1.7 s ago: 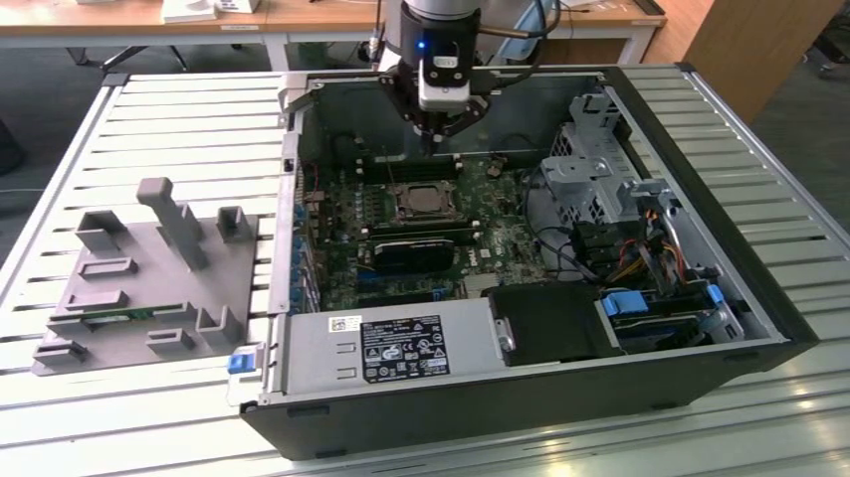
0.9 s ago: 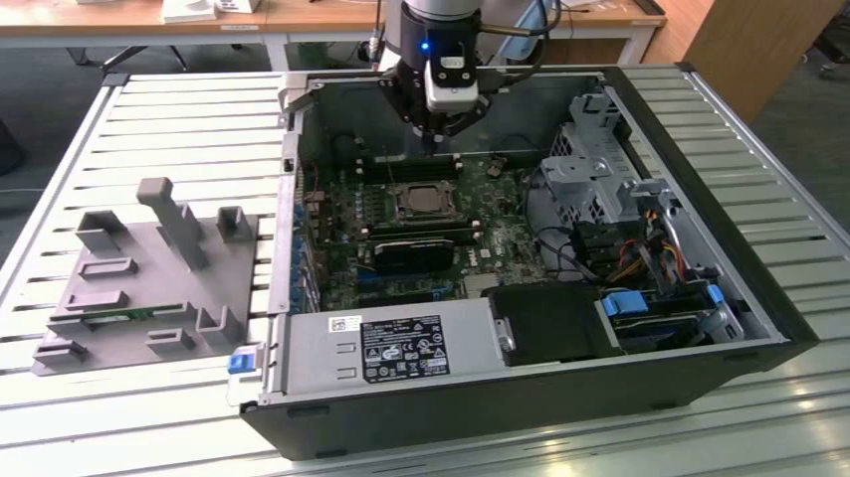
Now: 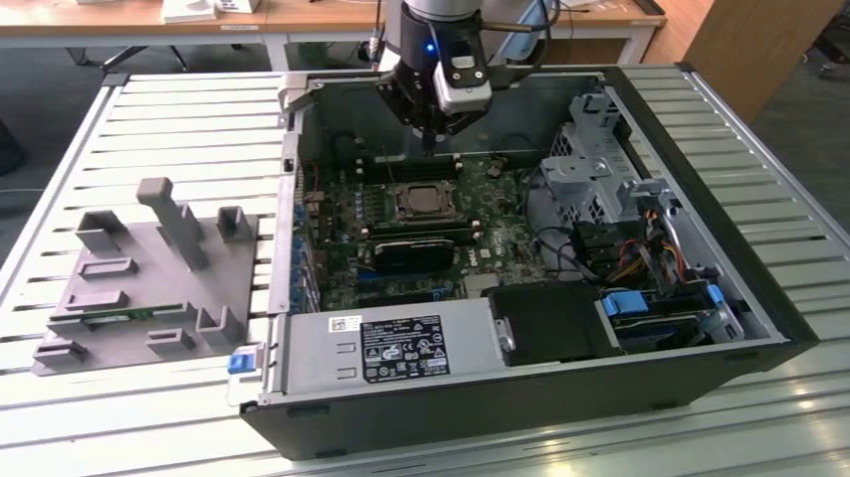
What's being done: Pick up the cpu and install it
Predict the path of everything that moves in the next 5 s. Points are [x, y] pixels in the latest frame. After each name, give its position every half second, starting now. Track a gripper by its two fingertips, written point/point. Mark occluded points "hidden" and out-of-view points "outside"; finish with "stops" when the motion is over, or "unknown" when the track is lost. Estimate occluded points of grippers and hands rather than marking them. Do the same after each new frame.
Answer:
gripper: [428, 167]/[428, 167] [428, 167]/[428, 167] [428, 168]/[428, 167] [429, 168]/[429, 168] [430, 168]/[429, 168] [430, 169]/[429, 169] [428, 170]/[428, 170] [413, 172]/[413, 172] [408, 174]/[407, 174] stops

